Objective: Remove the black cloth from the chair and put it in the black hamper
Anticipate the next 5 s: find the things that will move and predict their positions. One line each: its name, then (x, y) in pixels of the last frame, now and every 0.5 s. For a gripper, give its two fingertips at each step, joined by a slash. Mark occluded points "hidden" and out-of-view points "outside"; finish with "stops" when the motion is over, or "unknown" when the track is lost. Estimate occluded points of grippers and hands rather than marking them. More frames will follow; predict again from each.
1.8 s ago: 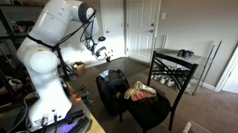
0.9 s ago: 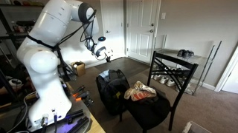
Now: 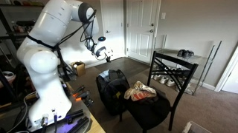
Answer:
gripper: (110, 62)/(112, 56) (110, 64)/(111, 58) (119, 68)/(121, 62) (122, 69)/(126, 63) (127, 71)/(133, 67) (129, 73)/(136, 69) (129, 73)/(136, 69) (135, 73)/(143, 69) (147, 75)/(157, 73) (148, 82)/(158, 83) (149, 86)/(158, 89)

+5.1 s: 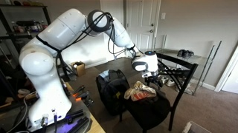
black cloth: (161, 103) (161, 103) (161, 103) (161, 103) (161, 103) (161, 103) (161, 103) (161, 103) (161, 104) (162, 104) (168, 106)
gripper: (150, 86)/(159, 89) (153, 89)/(162, 92) (154, 92)/(163, 95) (153, 93)/(163, 97) (155, 98)/(165, 102) (152, 102)/(162, 107) (152, 103)/(161, 108) (151, 105)/(159, 110) (153, 107)/(158, 109) (157, 108)/(157, 108) (165, 105)/(166, 106)

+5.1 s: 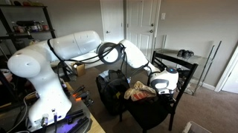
black cloth: (168, 107) (169, 102) (169, 99) (166, 92) (161, 81) (151, 73) (137, 68) (125, 66) (117, 66) (120, 64) (119, 64)
gripper: (166, 105)/(167, 105) (167, 98)/(168, 98) (164, 96)/(165, 96) (163, 92)/(164, 92) (157, 79)/(158, 79) (148, 71)/(148, 70) (137, 67)/(138, 67) (126, 65)/(126, 65) (118, 65)/(118, 65) (121, 63)/(121, 63) (121, 64)/(121, 63)

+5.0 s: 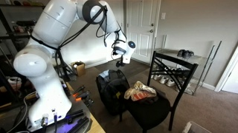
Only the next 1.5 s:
black cloth: (119, 64) (119, 65) (115, 63) (112, 62)
gripper: (121, 64)/(121, 63) (120, 64)/(120, 64) (116, 63)/(116, 63) (111, 61)/(112, 60)

